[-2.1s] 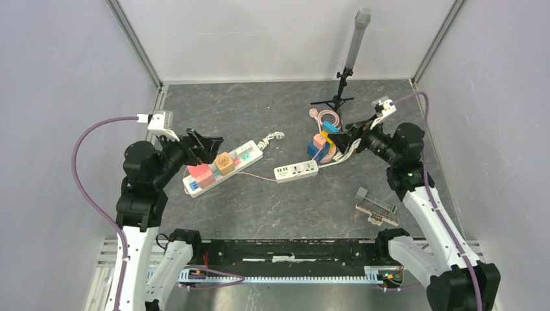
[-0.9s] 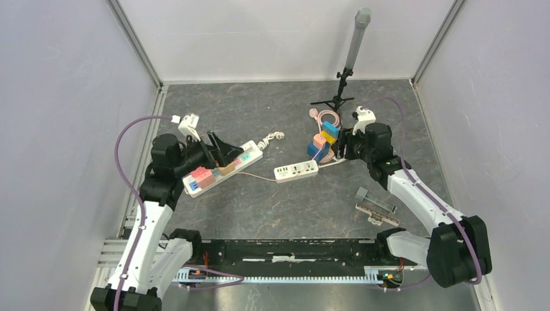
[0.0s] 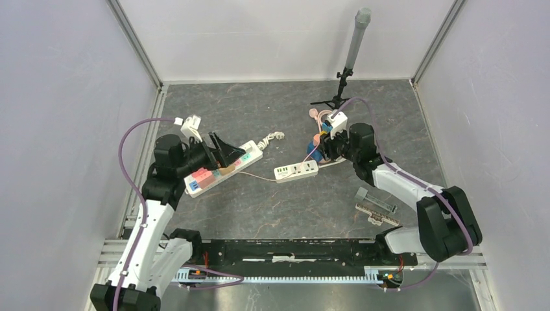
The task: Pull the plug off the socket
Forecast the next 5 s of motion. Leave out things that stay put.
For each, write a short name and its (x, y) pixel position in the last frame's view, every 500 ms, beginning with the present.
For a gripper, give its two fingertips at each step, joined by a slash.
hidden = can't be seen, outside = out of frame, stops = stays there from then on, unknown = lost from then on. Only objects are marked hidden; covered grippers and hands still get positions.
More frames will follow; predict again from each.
pink charger plug: (318, 140) (312, 145) (306, 149) (306, 148) (306, 148) (306, 146) (307, 137) hidden hidden hidden hidden
light blue plug adapter: (327, 127) (323, 133) (317, 137) stops
yellow cube adapter: (325, 137) (319, 143) (314, 146) (314, 145) (314, 145) (314, 146) (317, 147) stops
dark blue cube adapter: (316, 150) (310, 156) stops
round pink socket: (323, 151) (317, 157) stops
small white power strip: (296, 171) (300, 179) stops
robot's left gripper: (230, 153)/(244, 151) (264, 159)/(278, 154) (287, 161)/(300, 157) (291, 159)/(300, 155) (295, 158)/(301, 155) (296, 158)/(301, 156) (297, 157)/(301, 155) (285, 141)/(299, 138) (250, 148)/(267, 146) (238, 162)/(255, 161) (237, 167)/(254, 167)
robot's right gripper: (316, 146)/(323, 140) (311, 151)/(315, 148) (305, 155)/(314, 149) (305, 155)/(310, 151) (305, 154)/(310, 151) (305, 155)/(310, 151) (305, 142)/(309, 138) (332, 148)/(338, 145) (360, 175)/(367, 175) (367, 179)/(375, 178) (364, 175)/(387, 173)

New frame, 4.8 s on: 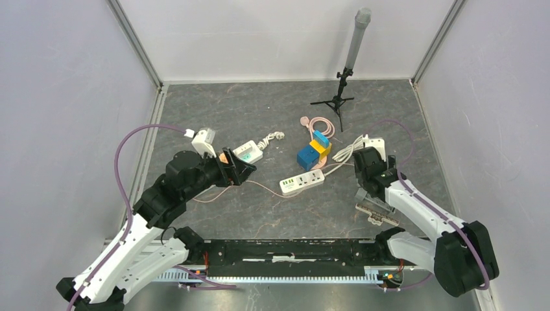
light blue plug adapter: (321, 138) (321, 138) (321, 138) (320, 136) (308, 141) (303, 143) stops
yellow cube adapter: (320, 148) (320, 148) (320, 148) (317, 149) (305, 154) stops
dark blue cube adapter: (308, 157) (308, 157) (308, 157) (305, 156) (292, 161) stops
round pink socket: (315, 159) (315, 159) (315, 159) (312, 159) (299, 164) (295, 166) stops
robot's left gripper: (238, 167)/(255, 166) (236, 169)/(254, 169) (238, 172)/(257, 171) (235, 178)/(255, 176) (238, 178)/(257, 174) (254, 172)/(275, 167) (267, 167)/(286, 160) (276, 170)/(294, 162) (277, 166)/(295, 158) stops
robot's right gripper: (367, 179)/(389, 178) (339, 154)/(363, 148) (316, 145)/(335, 137) (318, 139)/(321, 138) (305, 145)/(308, 144) (296, 153)/(306, 150) (299, 147)/(306, 145) stops

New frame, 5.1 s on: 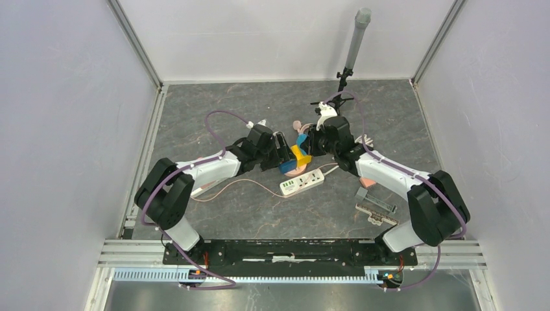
light blue plug adapter: (303, 141) (297, 136) (343, 121) (385, 141) (379, 160) (376, 164) (376, 164) (376, 164) (376, 164) (376, 165) (375, 169)
dark blue cube adapter: (288, 162) (289, 161) (289, 159) (289, 159) (289, 159) (289, 159) (289, 159) (288, 159) (282, 160) (275, 161) (275, 161)
robot's left gripper: (278, 165)/(295, 158) (280, 163)/(296, 157) (276, 155)/(297, 152) (253, 148)/(276, 145) (239, 159)/(262, 157) (240, 160)/(263, 158) (236, 157)/(260, 155) (252, 163)/(274, 161) (254, 161)/(275, 155) (256, 166)/(276, 160) (259, 165)/(279, 159)
robot's right gripper: (301, 146)/(304, 145) (297, 138)/(300, 137) (339, 125)/(343, 125) (384, 144)/(387, 145) (376, 159)/(379, 161) (377, 162)/(390, 170) (330, 151)/(349, 149) (305, 149)/(321, 146) (296, 156)/(305, 156) (289, 144)/(307, 132) (288, 160)/(290, 138)

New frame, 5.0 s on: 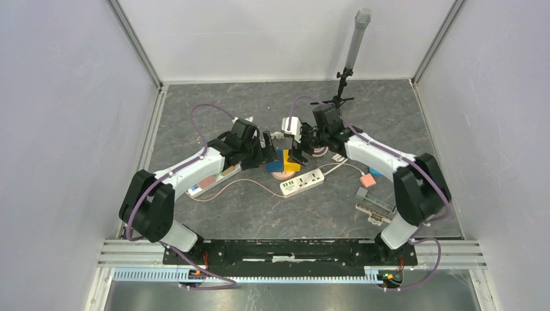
robot's left gripper: (259, 165)/(279, 159) (261, 167)/(278, 162) (264, 166)/(278, 162) (266, 166)/(278, 162) stops
robot's right gripper: (288, 160)/(290, 138) (289, 168)/(286, 149) (287, 169)/(285, 154) (287, 168)/(286, 154) (286, 169)/(285, 154) (286, 169)/(286, 154) stops

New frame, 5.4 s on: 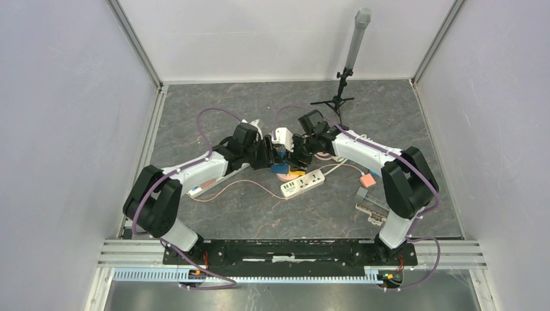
yellow cube adapter: (296, 166) (299, 156) (308, 150) (325, 170) (328, 192) (332, 196) (341, 193) stops
robot's left gripper: (271, 166)/(282, 164) (270, 162)/(281, 159) (263, 165)/(279, 162) (246, 159)/(268, 157) (231, 158)/(254, 156) (245, 160)/(267, 159) (266, 156)/(288, 156) (267, 157)/(288, 158) (273, 156)/(288, 157) stops
robot's right gripper: (290, 169)/(291, 155) (287, 159)/(289, 145) (300, 151)/(306, 136) (321, 159)/(335, 151) (322, 191)/(334, 188) (323, 185)/(343, 181) (309, 175)/(325, 169) (296, 164)/(307, 162) (295, 164)/(302, 163) stops

